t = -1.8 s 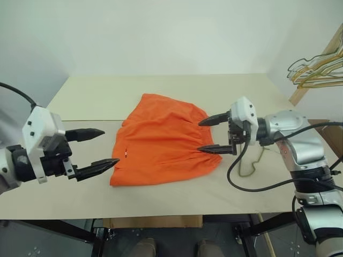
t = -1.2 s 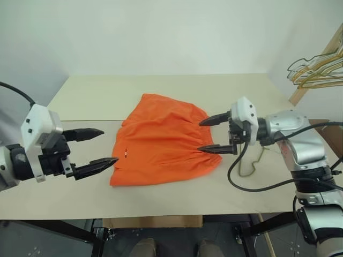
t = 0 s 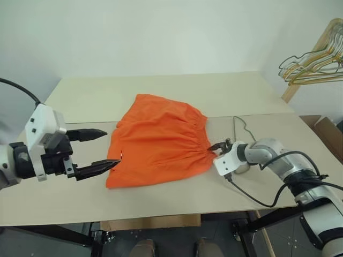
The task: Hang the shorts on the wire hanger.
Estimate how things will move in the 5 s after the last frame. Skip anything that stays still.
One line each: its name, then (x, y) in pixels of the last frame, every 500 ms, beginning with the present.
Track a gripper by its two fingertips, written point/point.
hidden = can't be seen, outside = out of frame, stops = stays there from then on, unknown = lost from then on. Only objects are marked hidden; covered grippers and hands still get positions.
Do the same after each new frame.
orange shorts: (158, 143) (156, 145) (156, 145) (156, 143) (155, 158) (157, 177) (158, 183) (157, 184) (156, 184) (156, 183) (140, 185)
green wire hanger: (249, 143) (246, 143) (246, 143) (244, 143) (240, 142) (241, 142) (242, 142) (240, 140) (239, 139) (245, 100) (188, 107)
left gripper: (108, 133)/(122, 160) (111, 157)/(122, 182) (108, 177)/(113, 191) (110, 174)/(112, 179) (109, 198)/(110, 201) (109, 220)/(107, 231) (117, 176)/(119, 194) (130, 139)/(137, 156) (135, 136)/(142, 153) (133, 125)/(141, 140) (116, 78)/(132, 96)
right gripper: (207, 149)/(214, 158) (208, 154)/(211, 157) (207, 154)/(209, 156) (207, 154)/(209, 156) (210, 163)/(212, 166) (222, 177)/(226, 186) (236, 160)/(236, 171) (238, 152)/(236, 157) (236, 152)/(236, 155) (242, 133)/(241, 136) (215, 107)/(215, 109)

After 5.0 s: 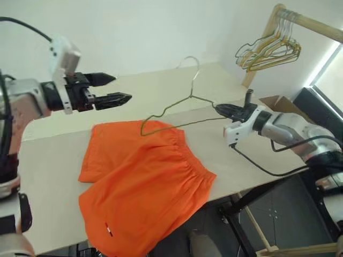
orange shorts: (140, 185) (130, 190) (130, 189) (130, 189) (136, 188) (140, 187) (141, 186) (146, 185) (150, 185) (152, 184) (153, 183)
green wire hanger: (188, 107) (173, 109) (168, 109) (163, 109) (170, 116) (172, 119) (172, 118) (205, 129) (236, 147) (242, 154) (239, 155)
left gripper: (116, 78)/(132, 96) (145, 123)/(155, 139) (142, 132)/(148, 140) (139, 139)/(140, 141) (137, 140)/(139, 142) (136, 141)/(138, 144) (137, 139)/(138, 149) (131, 129)/(136, 150) (132, 128)/(139, 157) (137, 136)/(142, 166) (137, 141)/(142, 171)
right gripper: (215, 107)/(215, 109) (201, 103)/(202, 106) (199, 104)/(201, 111) (197, 104)/(199, 120) (199, 113)/(201, 133) (200, 123)/(201, 136) (201, 132)/(200, 136) (227, 157)/(226, 160) (253, 183)/(252, 185) (263, 192)/(262, 194) (261, 192)/(260, 194)

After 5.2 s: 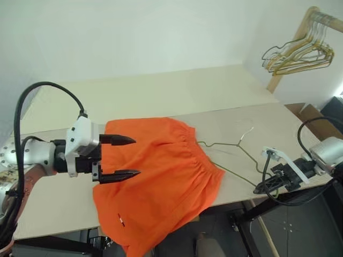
orange shorts: (153, 183) (152, 184) (153, 182) (153, 180) (151, 180) (150, 179) (146, 179) (142, 179) (139, 178) (134, 181) (132, 183)
green wire hanger: (235, 154) (244, 169) (223, 154) (210, 150) (204, 145) (199, 140) (194, 139) (189, 131) (183, 124) (177, 126) (173, 126)
left gripper: (136, 141)/(141, 172) (134, 138)/(140, 168) (135, 140)/(139, 169) (135, 142)/(139, 172) (134, 138)/(138, 168) (133, 134)/(137, 164) (131, 125)/(134, 155) (129, 113)/(131, 143) (128, 100)/(128, 131) (134, 115)/(133, 137) (135, 128)/(135, 140)
right gripper: (255, 190)/(254, 192) (275, 211)/(274, 214) (242, 188)/(241, 191) (227, 182)/(226, 184) (221, 178)/(220, 180) (215, 174)/(214, 176) (213, 172)/(212, 174) (209, 164)/(208, 166) (205, 155)/(204, 157) (208, 148)/(206, 154) (214, 138)/(210, 149)

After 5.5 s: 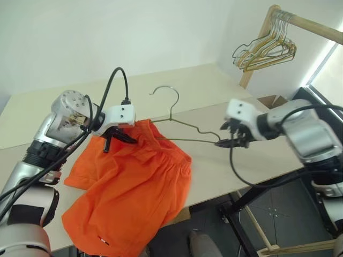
orange shorts: (130, 186) (129, 185) (129, 184) (129, 184) (140, 183) (149, 184) stops
green wire hanger: (169, 125) (169, 122) (168, 120) (168, 117) (159, 125) (155, 144) (155, 148) (159, 142) (160, 142) (158, 143) (155, 144)
left gripper: (136, 140)/(138, 142) (136, 139)/(138, 142) (136, 138)/(137, 141) (135, 138)/(137, 140) (127, 144)/(129, 146) (120, 151)/(122, 153) (120, 156)/(121, 158) (126, 151)/(128, 153) (126, 151)/(127, 153) (125, 148)/(126, 153) (122, 142)/(123, 152)
right gripper: (220, 128)/(214, 144) (215, 139)/(210, 151) (195, 156)/(193, 163) (180, 170)/(180, 172) (194, 158)/(194, 160) (208, 153)/(207, 156) (212, 146)/(208, 154) (209, 137)/(204, 153) (189, 131)/(184, 148) (162, 131)/(159, 146) (157, 136)/(155, 144)

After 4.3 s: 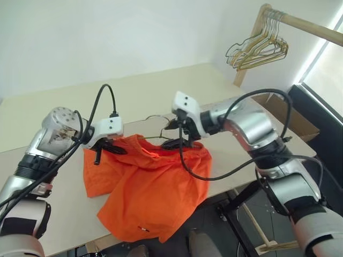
orange shorts: (148, 183) (147, 183) (146, 184) (147, 183) (147, 182) (147, 182) (147, 182) (146, 182) (145, 182) (145, 182) (149, 176)
green wire hanger: (160, 142) (157, 144) (153, 145) (154, 144) (156, 142) (157, 141) (158, 141) (161, 142) (164, 143) (165, 143) (166, 132)
left gripper: (126, 151)/(127, 153) (123, 145)/(124, 153) (120, 138)/(121, 152) (112, 137)/(114, 153) (106, 142)/(109, 153) (107, 148)/(109, 151) (104, 149)/(106, 152) (100, 149)/(101, 152) (95, 149)/(97, 152) (96, 146)/(99, 157) (107, 131)/(108, 151)
right gripper: (165, 128)/(160, 146) (159, 134)/(156, 145) (153, 140)/(152, 143) (154, 139)/(153, 142) (156, 137)/(155, 140) (157, 136)/(156, 139) (158, 137)/(157, 139) (161, 137)/(160, 140) (164, 138)/(164, 141) (166, 138)/(165, 140) (166, 127)/(166, 130)

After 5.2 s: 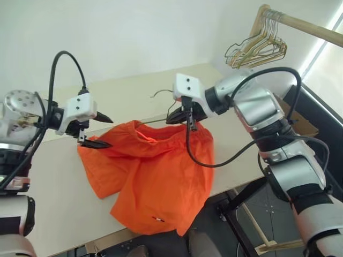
orange shorts: (152, 172) (152, 170) (152, 170) (152, 170) (152, 170) (152, 170) (156, 170) (160, 170) (195, 153) (242, 124) (258, 124)
green wire hanger: (167, 125) (163, 123) (162, 122) (161, 121) (160, 120) (159, 119) (171, 120) (183, 120) (235, 107) (297, 83) (320, 91)
left gripper: (114, 122)/(113, 146) (130, 132)/(132, 153) (131, 137)/(133, 139) (131, 137)/(132, 139) (130, 137)/(131, 139) (129, 137)/(130, 139) (121, 116)/(127, 129) (114, 96)/(124, 119) (139, 76)/(154, 93) (153, 60)/(171, 77) (148, 56)/(166, 74)
right gripper: (166, 120)/(166, 123) (163, 118)/(162, 121) (163, 118)/(162, 120) (171, 122)/(169, 128) (179, 127)/(177, 135) (185, 134)/(184, 137) (194, 141)/(193, 144) (203, 148)/(202, 150) (233, 139)/(232, 142) (267, 111)/(267, 114) (280, 103)/(280, 106)

